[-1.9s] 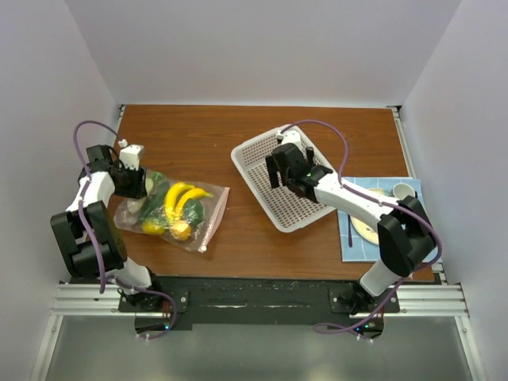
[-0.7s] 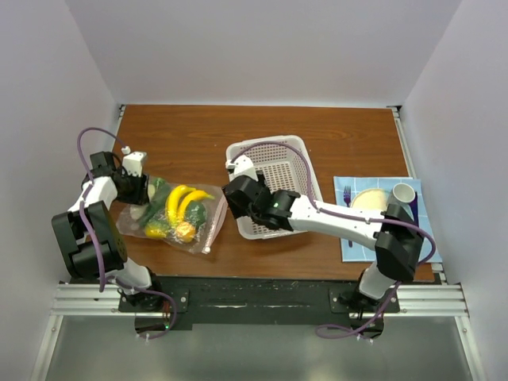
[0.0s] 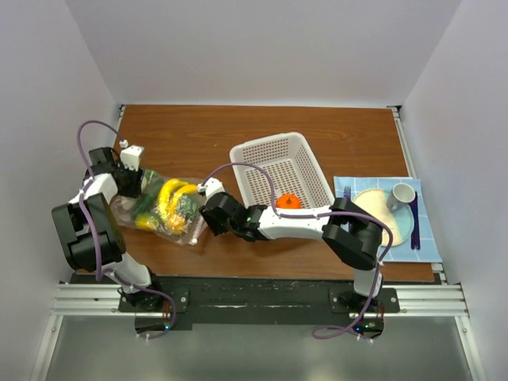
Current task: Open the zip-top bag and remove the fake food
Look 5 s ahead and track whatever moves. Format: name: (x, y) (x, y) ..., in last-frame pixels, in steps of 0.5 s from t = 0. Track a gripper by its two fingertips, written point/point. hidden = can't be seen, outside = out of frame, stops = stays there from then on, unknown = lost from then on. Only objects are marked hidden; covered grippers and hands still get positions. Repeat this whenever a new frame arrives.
clear zip-top bag: (161, 206) (159, 206) (165, 212) (169, 213) (171, 209) (183, 203) (178, 207) (171, 206) (168, 207) (164, 208) (164, 209)
small orange pumpkin: (288, 204) (290, 204) (290, 204) (290, 204) (290, 204) (290, 204) hidden hidden hidden (302, 204) (302, 204)
green avocado: (186, 207) (186, 207) (194, 212) hidden hidden hidden hidden (266, 210) hidden hidden hidden
small yellow-orange fruit: (176, 225) (176, 225) (184, 232) hidden hidden hidden (215, 205) (214, 204) hidden hidden hidden
single yellow banana: (179, 198) (179, 199) (184, 205) (190, 211) (197, 212) (211, 202) (204, 206) (197, 205) (194, 205) (191, 206) (191, 207)
yellow banana bunch: (167, 199) (168, 200) (177, 206) (182, 210) (185, 210) (200, 202) (192, 206) (185, 206) (182, 206) stops
dark green cucumber: (146, 201) (147, 201) (159, 208) (163, 210) (164, 208) (174, 208) (168, 212) (161, 210) stops
yellow-green mango: (147, 221) (146, 220) (157, 228) (162, 231) (165, 228) (184, 223) (178, 227) (171, 226) (168, 226) (165, 225) (164, 225)
white radish with green leaves: (135, 195) (136, 196) (147, 202) (151, 204) (151, 203) (162, 203) (155, 209) (146, 210) stops
robot's left gripper: (126, 188)/(139, 192) (131, 186)/(143, 191) (148, 192)/(159, 198) (145, 201)/(154, 206) (140, 179)/(140, 179) (150, 191)/(150, 191) (140, 194)/(140, 194) (136, 190)/(136, 190) (131, 197)/(131, 197) (137, 195)/(137, 195) (139, 195)/(139, 195)
robot's right gripper: (212, 222)/(224, 213) (195, 220)/(215, 205) (184, 220)/(203, 204) (197, 224)/(214, 211) (202, 208)/(218, 197) (226, 201)/(242, 191) (256, 182)/(274, 175) (270, 187)/(297, 177) (220, 201)/(242, 184) (208, 210)/(227, 191) (203, 218)/(219, 200)

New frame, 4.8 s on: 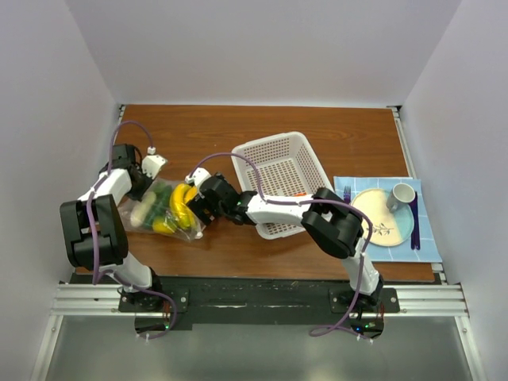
clear zip-top bag: (163, 209) (166, 210) (166, 202) (165, 194) (170, 210) (169, 213) (167, 214) (172, 214) (170, 214) stops
white perforated basket: (283, 184) (283, 184) (287, 184) (285, 184) (282, 184) (274, 183) (260, 181) (271, 179) stops
small orange pumpkin: (302, 204) (302, 204) (304, 204) hidden (309, 208) (297, 211) (277, 212) (297, 203) stops
green avocado: hidden hidden hidden (271, 212) hidden (262, 210) (242, 210) (276, 209) stops
small yellow-orange fruit: hidden hidden hidden hidden hidden (277, 197) (259, 196) (275, 189) stops
single yellow banana: (190, 206) (193, 210) (192, 206) (193, 204) (200, 210) (199, 209) (197, 208) (196, 208) (196, 209) stops
dark green cucumber: (157, 208) (159, 207) (158, 200) (162, 193) (166, 210) (164, 214) stops
yellow-green mango: (164, 225) (164, 226) (161, 220) (161, 214) (170, 229) (171, 229) (173, 230) (172, 230) stops
white radish with green leaves: (143, 208) (146, 206) (146, 197) (148, 187) (150, 210) (150, 215) (152, 215) (149, 216) stops
robot's left gripper: (137, 196)/(137, 196) (140, 192)/(140, 192) (136, 185)/(136, 185) (148, 157)/(148, 157) (144, 187)/(144, 187) (145, 202)/(145, 202) (145, 203)/(145, 203) (140, 205)/(140, 205) stops
robot's right gripper: (202, 213)/(220, 194) (212, 219)/(222, 208) (230, 201)/(242, 191) (266, 191)/(292, 183) (248, 203)/(275, 190) (221, 223)/(242, 207) (204, 219)/(225, 204) (246, 219)/(270, 208) (206, 201)/(230, 187) (213, 216)/(230, 203) (197, 218)/(218, 204)

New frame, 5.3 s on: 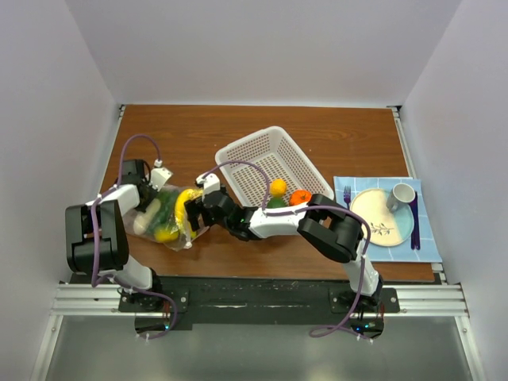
clear zip-top bag: (166, 216) (168, 223) (170, 226) (174, 223) (173, 218) (173, 215) (171, 214) (170, 215) stops
green avocado: (276, 208) (276, 208) (276, 208) (276, 208) hidden hidden (275, 217) hidden (265, 209) (270, 210) (272, 213)
small yellow-orange fruit: (278, 187) (278, 187) (278, 187) (278, 187) (278, 187) hidden hidden (267, 183) (251, 179) (247, 169) (245, 164)
single yellow banana: (191, 214) (194, 216) (202, 219) (213, 219) (233, 197) (266, 185) (288, 187) (282, 193) stops
yellow banana bunch: (183, 211) (181, 210) (188, 214) (196, 214) (198, 209) (200, 209) (201, 210) (199, 211) (195, 214) (189, 212) (188, 211)
dark green cucumber: (162, 215) (166, 223) (171, 227) (174, 224) (173, 221) (175, 219) (176, 218) (173, 217) (170, 217) (165, 216) (164, 216)
yellow-green mango: (166, 233) (175, 241) (181, 243) (187, 237) (187, 232) (187, 231) (185, 232) (182, 231) (178, 231) (173, 229) (171, 229)
white radish with green leaves: (147, 216) (152, 226) (157, 229) (160, 228) (159, 226) (160, 224) (159, 222) (158, 219) (156, 217) (151, 216) (150, 216)
robot's left gripper: (139, 205)/(139, 205) (144, 217)/(144, 217) (148, 222)/(148, 222) (134, 218)/(134, 218) (134, 218)/(134, 218) (131, 218)/(131, 218) (133, 200)/(133, 200) (138, 204)/(138, 204) (143, 201)/(143, 201) (135, 199)/(135, 199) (135, 199)/(135, 199)
robot's right gripper: (188, 217)/(210, 205) (183, 213)/(206, 203) (198, 213)/(207, 209) (213, 209)/(222, 205) (222, 198)/(232, 195) (272, 169)/(289, 167) (239, 185)/(267, 173) (218, 216)/(240, 198) (198, 218)/(220, 201) (206, 213)/(229, 195) (205, 226)/(224, 209)

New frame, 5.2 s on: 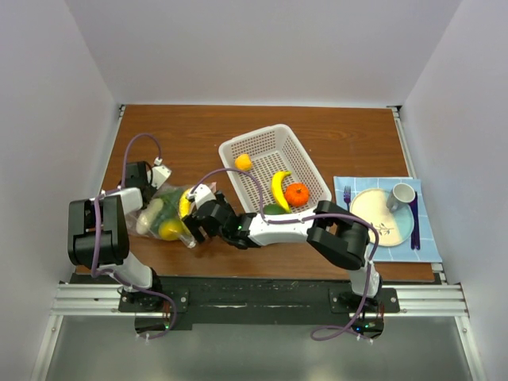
clear zip-top bag: (166, 214) (164, 217) (166, 218) (164, 218) (167, 219) (166, 221) stops
yellow banana bunch: (187, 211) (183, 214) (185, 217) (188, 218) (198, 217) (210, 219) (215, 225) (222, 233) (227, 244) (225, 245) (233, 245)
dark green cucumber: (164, 216) (163, 219) (164, 218) (165, 218) (170, 218) (170, 221) (167, 224) (172, 224) (174, 225) stops
yellow-green mango: (171, 229) (166, 234) (166, 236) (170, 236) (174, 236) (171, 239) (168, 243) (176, 241) stops
white radish with green leaves: (149, 216) (148, 218) (148, 220) (150, 221) (152, 222) (151, 223) (149, 225) (152, 227) stops
robot's left gripper: (135, 199)/(135, 199) (134, 200)/(134, 200) (134, 201)/(134, 201) (135, 205)/(135, 205) (135, 207)/(135, 207) (134, 205)/(134, 205) (131, 206)/(131, 206) (136, 209)/(136, 209) stops
robot's right gripper: (195, 228)/(216, 211) (180, 228)/(202, 214) (172, 223)/(194, 209) (179, 217)/(203, 206) (198, 218)/(211, 211) (202, 219)/(210, 214) (221, 218)/(227, 209) (233, 187)/(239, 181) (222, 259)/(232, 232) (230, 253)/(244, 230) (229, 255)/(241, 237)

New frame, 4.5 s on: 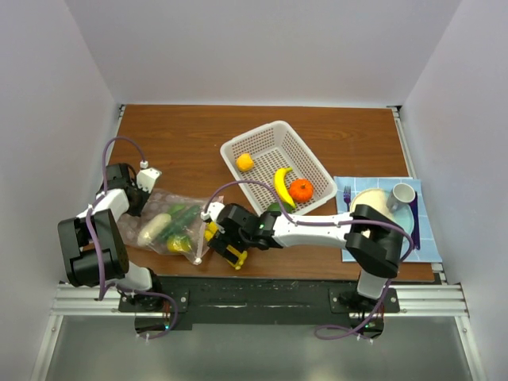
clear zip-top bag: (167, 224) (168, 224) (171, 223) (169, 213) (166, 214) (166, 216) (169, 222) (169, 228) stops
yellow banana bunch: (225, 245) (233, 245) (262, 174) (284, 155) stops
dark green cucumber: (177, 224) (178, 224) (179, 224) (180, 217) (180, 217) (180, 217) (182, 222) (183, 229) (183, 228) (187, 222) (189, 221)
white radish with green leaves: (155, 229) (156, 229) (158, 227) (157, 214) (155, 214) (155, 215) (157, 221) (158, 224) (158, 228) (161, 231) (161, 235)
robot's left gripper: (137, 210)/(137, 210) (138, 210)/(138, 210) (138, 210)/(138, 210) (139, 182)/(142, 183) (127, 171)/(146, 179) (146, 201)/(147, 202) (154, 210)/(154, 210) (162, 210)/(162, 210) (166, 212)/(166, 212) (170, 215)/(170, 215) (175, 217)/(175, 217)
robot's right gripper: (228, 253)/(242, 230) (232, 251)/(240, 240) (233, 179)/(242, 172) (274, 166)/(300, 156) (230, 199)/(255, 181) (215, 224)/(232, 209) (201, 239)/(217, 223) (185, 245)/(202, 225) (186, 242)/(205, 223) (183, 222)/(205, 207) (177, 220)/(200, 206)

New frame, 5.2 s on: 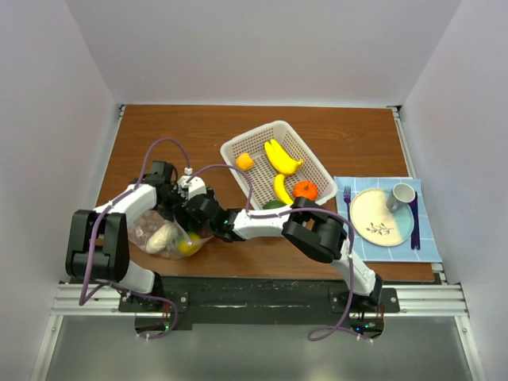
dark green cucumber: (190, 221) (206, 229) (222, 236) (229, 240) (230, 240) (226, 240) (227, 235) (255, 212) (283, 189) (289, 184) (289, 184)
yellow-green mango: (189, 244) (229, 248) (270, 251) (315, 256) (315, 266) (314, 271) stops
robot's left gripper: (176, 218)/(176, 218) (167, 211)/(167, 211) (163, 204)/(163, 204) stops
robot's right gripper: (180, 221)/(201, 208) (196, 220)/(209, 212) (211, 223)/(224, 216) (213, 199)/(232, 188) (239, 233)/(260, 216) (228, 248)/(246, 231) (236, 243)/(243, 237) (274, 181)/(287, 176) (299, 212)/(328, 206) (302, 259)/(331, 257) (294, 272)/(322, 270)

